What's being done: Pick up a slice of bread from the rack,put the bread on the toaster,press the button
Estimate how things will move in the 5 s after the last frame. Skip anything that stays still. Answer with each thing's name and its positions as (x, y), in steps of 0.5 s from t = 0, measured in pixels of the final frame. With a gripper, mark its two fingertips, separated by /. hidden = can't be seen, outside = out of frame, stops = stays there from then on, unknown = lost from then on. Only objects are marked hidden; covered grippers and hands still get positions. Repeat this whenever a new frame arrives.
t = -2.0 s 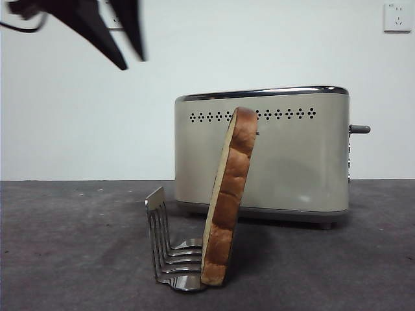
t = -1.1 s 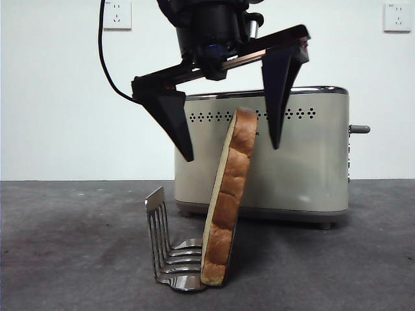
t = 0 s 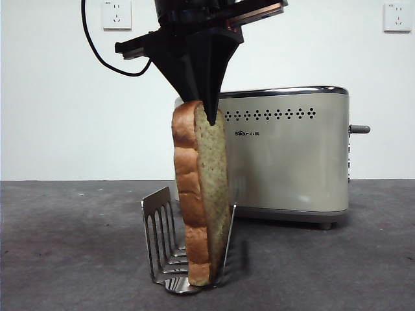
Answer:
slice of bread: (202, 190) (204, 126) (213, 3) (233, 8) (244, 39) (249, 64) (254, 96) (256, 108) stops
left gripper: (198, 121)/(212, 125) (193, 65)/(209, 67) outside outside outside (251, 22)/(247, 28) (263, 58)/(259, 64) (268, 71)/(265, 77) (272, 60)/(267, 75) outside outside
right gripper: outside outside outside outside outside outside outside outside outside (412, 70)/(413, 73) (370, 92)/(372, 95)

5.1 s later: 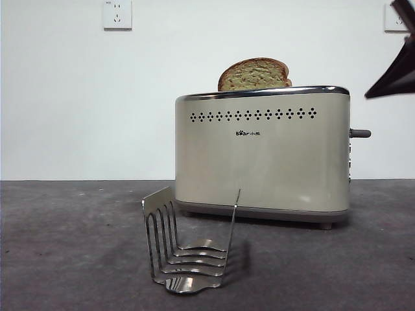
slice of bread: (255, 106) (255, 107) (255, 122) (255, 131) (255, 135) (255, 136) (255, 134) (255, 126) (255, 106) stops
gray toaster lever: (360, 133) (360, 136) (360, 152) (360, 162) (359, 169) (359, 170) (359, 167) (359, 153) (360, 134) stops
right gripper: (364, 95)/(366, 98) (359, 126)/(361, 129) (355, 143)/(357, 146) (358, 155)/(360, 157) (356, 160)/(358, 163) (354, 161)/(356, 164) (353, 159)/(355, 161) (353, 145)/(355, 147) (370, 75)/(372, 78) outside outside

